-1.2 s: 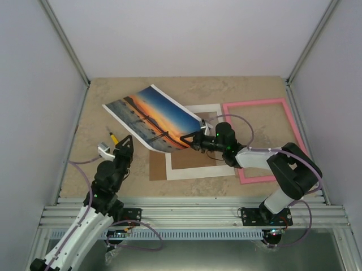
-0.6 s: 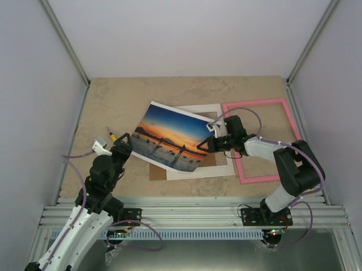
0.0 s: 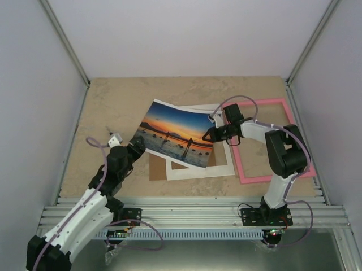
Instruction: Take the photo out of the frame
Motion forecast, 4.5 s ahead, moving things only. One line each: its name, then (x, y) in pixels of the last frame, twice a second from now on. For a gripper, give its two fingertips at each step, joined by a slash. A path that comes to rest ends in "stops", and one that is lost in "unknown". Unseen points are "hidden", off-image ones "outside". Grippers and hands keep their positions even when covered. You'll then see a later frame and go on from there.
sunset photo print: (176, 134) (178, 132) (177, 131) (176, 130) (180, 133) (187, 136) stops
robot's left gripper: (132, 146)/(142, 137) (131, 142)/(145, 132) (134, 134)/(149, 124) (137, 127)/(152, 119) (141, 133)/(154, 125) (147, 143)/(160, 135) (141, 145)/(154, 135) (114, 131)/(127, 122) (91, 133)/(108, 125) (89, 134)/(105, 126)
robot's right gripper: (203, 138)/(205, 138) (206, 134)/(210, 133) (206, 133)/(215, 132) (206, 133)/(215, 131) (208, 131)/(220, 129) (218, 125)/(236, 124) (226, 121)/(246, 120) (252, 116)/(275, 116) (256, 120)/(278, 122) (256, 121)/(278, 123)

